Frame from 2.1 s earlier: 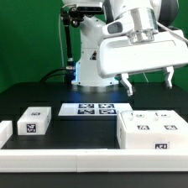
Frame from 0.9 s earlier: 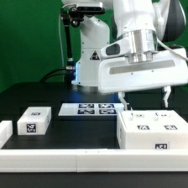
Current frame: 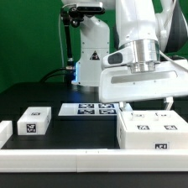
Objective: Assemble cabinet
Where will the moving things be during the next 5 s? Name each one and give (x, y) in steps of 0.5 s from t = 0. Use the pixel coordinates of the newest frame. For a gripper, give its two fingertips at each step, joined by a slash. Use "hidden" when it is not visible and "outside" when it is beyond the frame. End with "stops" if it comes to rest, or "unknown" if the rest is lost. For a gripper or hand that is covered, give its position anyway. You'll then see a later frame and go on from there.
white cabinet body with doors: (154, 131) (153, 131) (153, 131) (153, 129) (153, 124) (154, 116) (155, 113) (155, 112) (155, 112) (153, 113) (156, 114)
gripper: (133, 123)/(163, 120) (135, 127)/(159, 125) (139, 127)/(149, 126) (139, 127)/(149, 126) (144, 98)/(155, 96) (145, 96)/(155, 95) (145, 85)/(156, 84) (145, 74)/(156, 73) (145, 80)/(157, 79) (144, 79)/(156, 77) (149, 77)/(161, 76)

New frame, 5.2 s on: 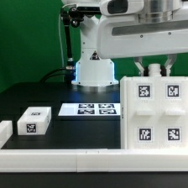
white cabinet body with doors: (157, 115) (157, 116) (158, 117) (155, 117) (152, 117) (150, 117) stops
gripper: (149, 77)/(161, 76) (152, 80)/(165, 79) (153, 82)/(167, 81) (141, 75)/(178, 72) (131, 63)/(168, 60) (106, 71)/(141, 69) (80, 85)/(113, 83) (44, 96)/(74, 94) (30, 102)/(60, 100) (19, 110)/(48, 108) (21, 117)/(49, 115)

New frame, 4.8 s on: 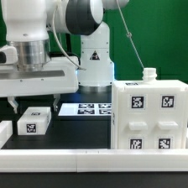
white rectangular cabinet top: (34, 121) (36, 121) (37, 121) (42, 116) (66, 92) (91, 69) (108, 55) (132, 56) (151, 60) (152, 68) (153, 68)
gripper: (21, 114)/(49, 112) (23, 121)/(50, 120) (25, 121)/(48, 120) (29, 114)/(53, 112) (48, 86)/(75, 83) (56, 77)/(84, 75) (91, 54)/(123, 53) (108, 53)/(140, 52) (135, 59)/(167, 58) (132, 68)/(165, 66) (133, 69)/(166, 67)

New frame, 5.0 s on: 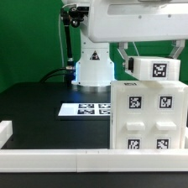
white cabinet body with doors: (148, 117) (148, 117) (147, 117) (147, 117) (147, 117) (155, 118) (159, 118) stops
white rectangular cabinet top: (153, 68) (155, 68) (153, 68) (153, 68) (153, 69) (158, 69) (159, 69) (159, 69) (160, 69) stops
gripper: (133, 69)/(166, 67) (130, 70)/(168, 68) (130, 67)/(169, 66) (133, 68)/(166, 66) (133, 68)/(167, 67) (146, 68)/(181, 66) (148, 68)/(177, 67) (152, 70)/(166, 67) (152, 62)/(171, 60) (155, 54)/(181, 52) (152, 50)/outside

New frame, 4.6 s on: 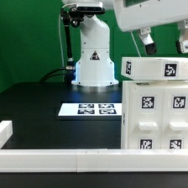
white cabinet body with doors: (159, 117) (159, 117) (159, 117) (159, 117) (159, 117) (159, 117) (159, 117) (159, 117) (157, 117) (155, 116) (154, 116)
gripper: (152, 53)/(181, 52) (151, 51)/outside (154, 42)/outside (156, 42)/(178, 42) (170, 50)/(168, 49) (168, 57)/(155, 53) (168, 71)/(157, 65) (164, 72)/(157, 67) (155, 71)/(165, 68) (146, 70)/(170, 68) (142, 71)/(174, 70)

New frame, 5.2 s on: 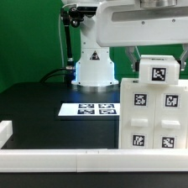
white cabinet body with doors: (154, 116) (154, 116) (154, 116) (157, 116) (159, 117) stops
gripper: (142, 70)/(175, 69) (143, 69)/(175, 71) (147, 70)/(170, 72) (153, 70)/(166, 73) (163, 71)/(163, 74) (164, 67)/(167, 71) (160, 66)/(174, 66) (156, 59)/(185, 58) (154, 58)/(186, 57) (153, 57)/outside (155, 55)/(186, 51)

